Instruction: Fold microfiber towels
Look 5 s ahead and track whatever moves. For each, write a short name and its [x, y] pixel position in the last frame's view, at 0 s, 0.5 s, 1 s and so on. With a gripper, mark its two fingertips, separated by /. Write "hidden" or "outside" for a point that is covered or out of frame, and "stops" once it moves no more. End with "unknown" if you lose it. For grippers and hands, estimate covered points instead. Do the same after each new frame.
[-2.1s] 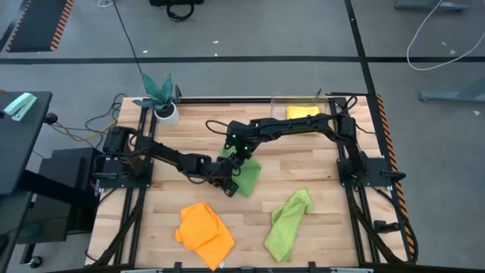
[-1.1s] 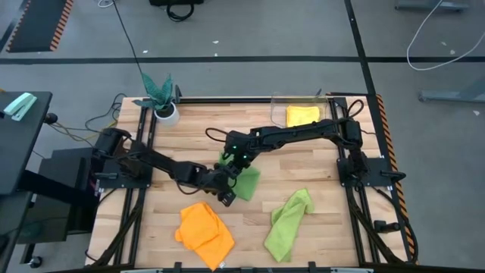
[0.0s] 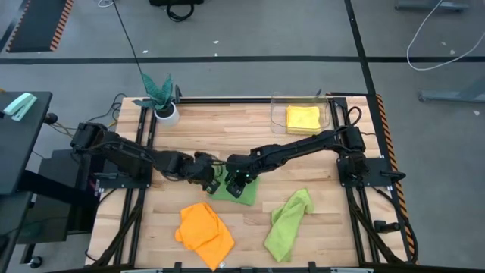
robot's left gripper: [211, 176]/[211, 177] [221, 153]/[221, 153] [226, 151]/[226, 151] [230, 159]/[230, 159] [227, 166]/[227, 166] [225, 183]/[226, 184] [222, 193]/[222, 193] [222, 192]/[222, 192] [221, 195]/[221, 196] [225, 187]/[225, 188] [223, 185]/[223, 185]
robot's right gripper: [232, 187]/[236, 182] [233, 198]/[237, 192] [237, 175]/[239, 171] [240, 158]/[240, 158] [246, 159]/[246, 159] [253, 159]/[253, 159] [242, 171]/[242, 171] [251, 186]/[251, 186] [254, 190]/[254, 189] [253, 192]/[255, 191] [252, 194]/[255, 191]

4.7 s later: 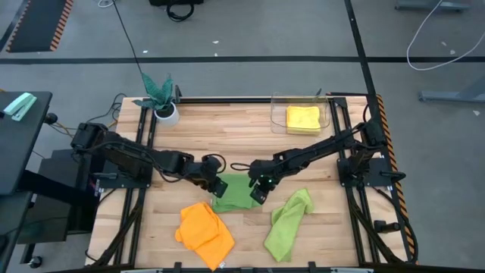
folded green towel: [235, 193] [236, 193] [236, 193] [236, 193] [236, 193] [236, 193] [237, 192] [240, 192] [246, 195] [249, 198] [251, 198]
robot's right gripper: [255, 195]/[256, 192] [250, 194]/[254, 192] [252, 196]/[255, 194] [251, 196]/[255, 194] [248, 199]/[251, 198] [249, 197]/[250, 197] [251, 194]/[251, 194] [258, 190]/[258, 190] [265, 197]/[265, 197] [271, 203]/[271, 203] [271, 208]/[274, 204]

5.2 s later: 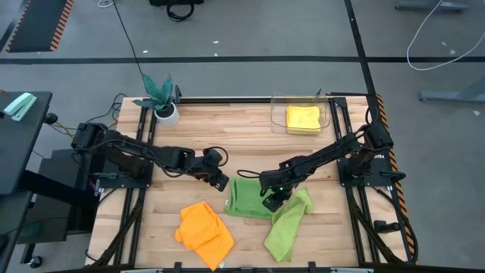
folded green towel: [251, 198] [251, 198] [252, 193] [252, 188] [252, 177] [253, 170] stops
robot's left gripper: [225, 177]/[226, 177] [226, 172]/[226, 173] [226, 171]/[226, 171] [226, 166]/[227, 166] [226, 159]/[227, 159] [223, 151]/[224, 151] [220, 152]/[223, 153] [218, 149]/[220, 150] [217, 146]/[220, 148] [218, 151]/[219, 153] [214, 153]/[215, 155]
robot's right gripper: [273, 209]/[278, 204] [264, 195]/[268, 191] [265, 193]/[265, 192] [270, 178]/[270, 178] [267, 162]/[267, 162] [265, 158]/[266, 158] [285, 180]/[287, 179] [291, 192]/[293, 189] [294, 193]/[296, 191] [284, 195]/[286, 194] [283, 184]/[285, 185]

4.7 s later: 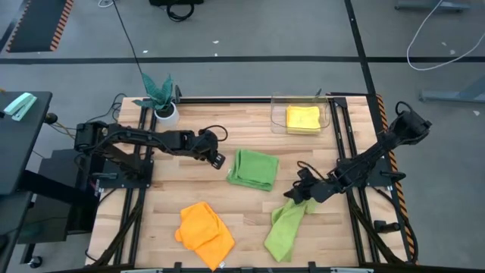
robot's left gripper: [216, 153]/[218, 154] [214, 153]/[216, 155] [218, 159]/[221, 161] [225, 158]/[230, 161] [230, 160]/[235, 163] [231, 164]/[235, 166] [233, 166]/[238, 168] [239, 166]/[243, 167] [239, 163]/[244, 164] stops
robot's right gripper: [284, 195]/[285, 194] [281, 176]/[284, 178] [279, 171]/[284, 173] [279, 172]/[284, 173] [276, 170]/[282, 172] [273, 172]/[278, 174] [267, 174]/[273, 176] [268, 174]/[273, 176] [268, 172]/[273, 174] [263, 170]/[268, 172] [264, 172]/[268, 174]

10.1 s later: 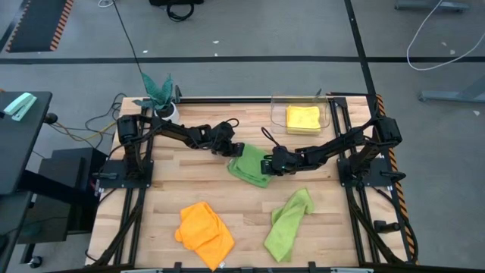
folded green towel: [251, 165] [258, 158] [266, 150] [274, 136] [285, 116] [294, 108] [294, 111] [294, 112] [293, 112] stops
robot's left gripper: [240, 154]/[241, 154] [244, 153]/[244, 153] [253, 147]/[254, 147] [263, 125]/[263, 125] [275, 109]/[276, 109] [283, 100]/[284, 100] [281, 104]/[281, 104] [283, 102]/[283, 102] [282, 103]/[284, 103] [279, 104]/[284, 104] [275, 102]/[280, 101]
robot's right gripper: [265, 170]/[265, 170] [265, 169]/[265, 169] [275, 161]/[275, 161] [288, 143]/[289, 143] [299, 115]/[299, 115] [311, 109]/[311, 109] [308, 115]/[308, 115] [311, 112]/[314, 112] [310, 112]/[317, 112] [309, 109]/[316, 108] [308, 107]/[316, 106]

